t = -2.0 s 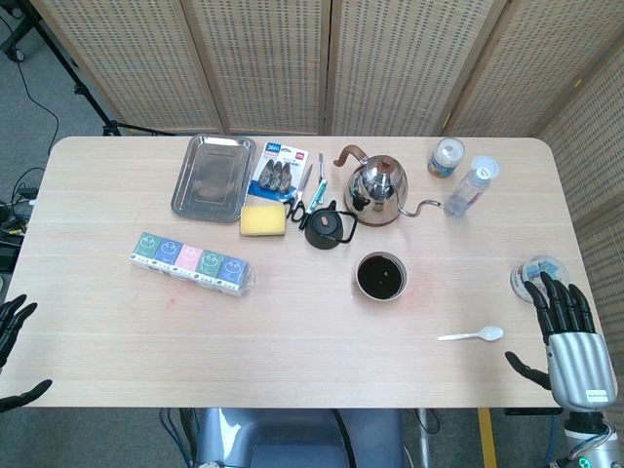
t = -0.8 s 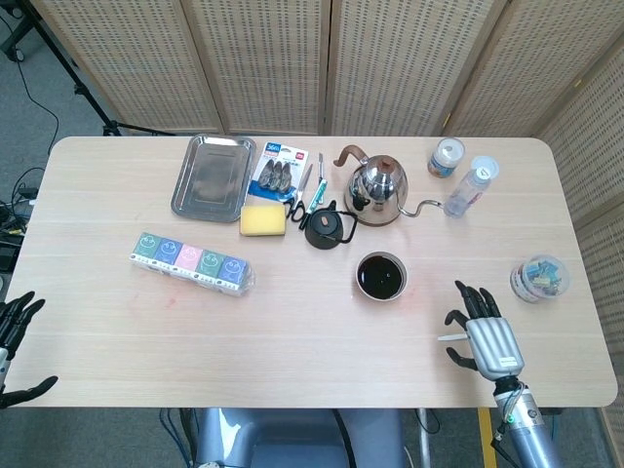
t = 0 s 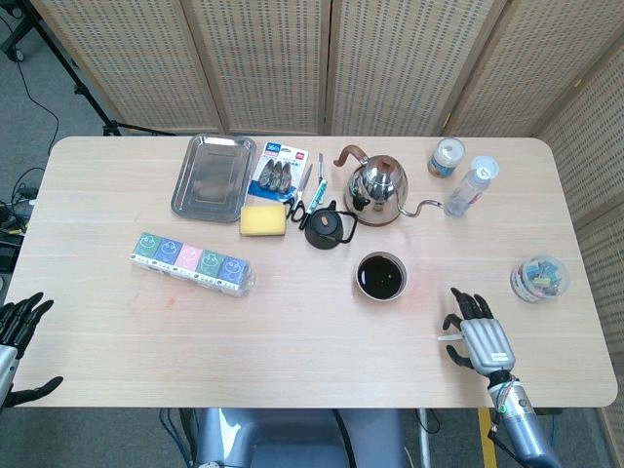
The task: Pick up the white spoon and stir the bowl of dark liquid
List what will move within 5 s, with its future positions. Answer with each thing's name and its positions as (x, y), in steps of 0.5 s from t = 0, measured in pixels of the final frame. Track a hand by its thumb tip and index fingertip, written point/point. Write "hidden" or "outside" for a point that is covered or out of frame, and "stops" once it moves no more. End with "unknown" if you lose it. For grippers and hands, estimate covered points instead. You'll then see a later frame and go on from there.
white plastic spoon: (475, 334) (475, 334) (475, 334) (475, 335) (475, 335) (475, 336) (474, 330) (456, 309) (393, 276) (374, 268) (365, 271)
right robot hand: (448, 346)/(445, 329) (448, 345)/(446, 331) (447, 344)/(445, 332) (446, 343)/(444, 333) (446, 343)/(444, 335) (446, 342)/(445, 336) (447, 335)/(446, 330) (428, 316)/(427, 309) (366, 283)/(366, 276) (347, 272)/(346, 265) (338, 269)/(338, 262)

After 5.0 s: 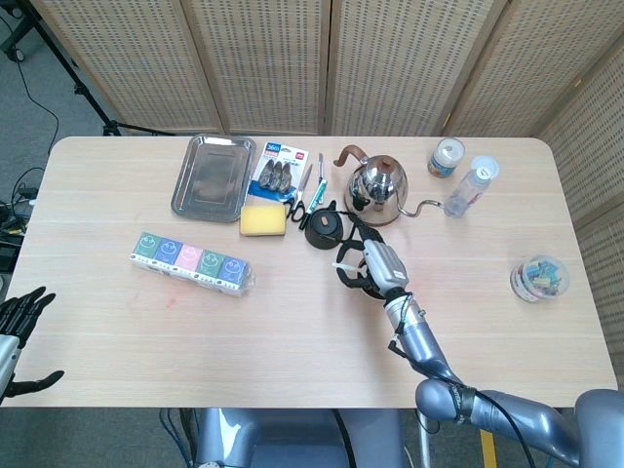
white plastic spoon: (365, 271) (369, 277) (373, 274) (384, 273) (379, 278) (384, 269) (389, 280) (373, 277) (389, 268) (386, 280) (378, 275)
left robot hand: (64, 371)/(56, 293) (66, 371)/(58, 294) (66, 371)/(59, 293) (68, 371)/(62, 294) (69, 371)/(62, 294) (68, 370)/(61, 293) (72, 373)/(67, 296) (68, 371)/(61, 294) (71, 373)/(66, 296) (72, 374)/(68, 297) (69, 372)/(63, 294)
right robot hand: (338, 269)/(338, 262) (345, 275)/(344, 268) (354, 268)/(353, 261) (367, 269)/(368, 261) (363, 276)/(362, 269) (372, 264)/(371, 256) (380, 278)/(380, 270) (360, 274)/(359, 266) (385, 264)/(385, 257) (380, 279)/(380, 272) (367, 272)/(367, 264)

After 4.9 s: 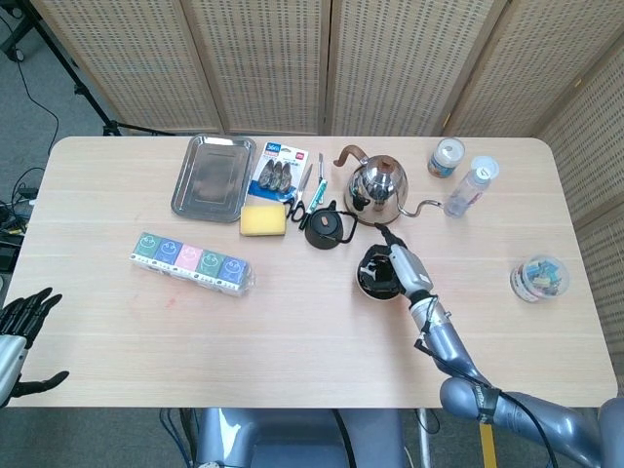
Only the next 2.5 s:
white plastic spoon: (375, 276) (388, 269) (381, 280) (384, 271) (383, 282) (380, 292)
right robot hand: (362, 274)/(362, 266) (387, 264)/(386, 257) (372, 279)/(372, 271) (383, 269)/(383, 261) (384, 283)/(386, 248) (412, 295)/(413, 248)

